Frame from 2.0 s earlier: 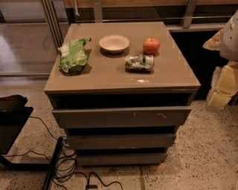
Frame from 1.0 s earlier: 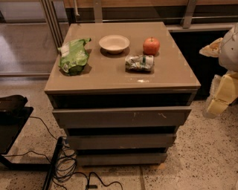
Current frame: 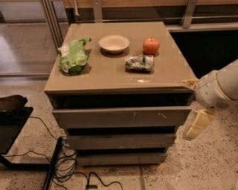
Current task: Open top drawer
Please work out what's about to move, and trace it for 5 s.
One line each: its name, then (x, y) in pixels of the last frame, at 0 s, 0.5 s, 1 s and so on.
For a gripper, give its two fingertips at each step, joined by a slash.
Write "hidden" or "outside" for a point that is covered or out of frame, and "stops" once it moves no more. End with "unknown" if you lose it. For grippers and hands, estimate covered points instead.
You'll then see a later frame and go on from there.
robot gripper: (180, 83)/(186, 138) (175, 88)/(181, 142) (165, 98)/(171, 148) (160, 103)/(163, 151) (156, 105)/(156, 151) (153, 103)/(152, 147) (155, 100)/(154, 142) (157, 98)/(155, 140) (158, 99)/(154, 138) (158, 100)/(153, 133) (156, 104)/(152, 125)

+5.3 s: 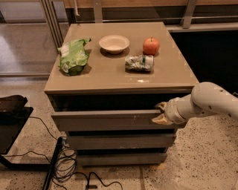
gray drawer: (121, 115) (121, 115) (121, 117) (121, 118) (121, 118) (121, 118) (121, 120) (121, 122) (120, 123) (120, 125) (120, 125)
robot gripper: (155, 106)/(152, 120) (155, 108)/(152, 120) (153, 111)/(152, 122) (153, 113)/(152, 124) (154, 113)/(152, 125) (153, 112)/(152, 127) (155, 114)/(153, 129) (156, 118)/(154, 130) (156, 121)/(155, 131) (157, 124)/(155, 135) (157, 125)/(155, 136)

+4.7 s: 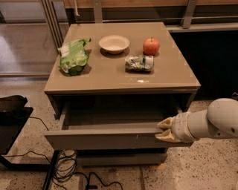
gray drawer: (120, 125) (120, 125) (120, 125) (120, 127) (120, 130) (120, 131) stops
robot gripper: (157, 125)/(155, 136) (157, 125)/(155, 136) (157, 124)/(155, 136) (158, 128)/(156, 140) (158, 133)/(156, 144) (159, 136)/(157, 147) (159, 137)/(157, 148) (159, 137)/(157, 148) (159, 137)/(157, 148) (159, 137)/(158, 148) (160, 139)/(158, 150)

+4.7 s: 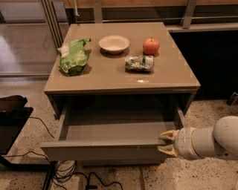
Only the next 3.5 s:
gray drawer: (120, 131) (120, 133) (120, 135) (120, 137) (120, 139) stops
robot gripper: (159, 137)/(158, 148) (160, 140)/(158, 151) (161, 142)/(159, 154) (161, 146)/(159, 158) (160, 151)/(158, 162) (160, 149)/(159, 168) (160, 148)/(159, 173) (160, 147)/(160, 177)

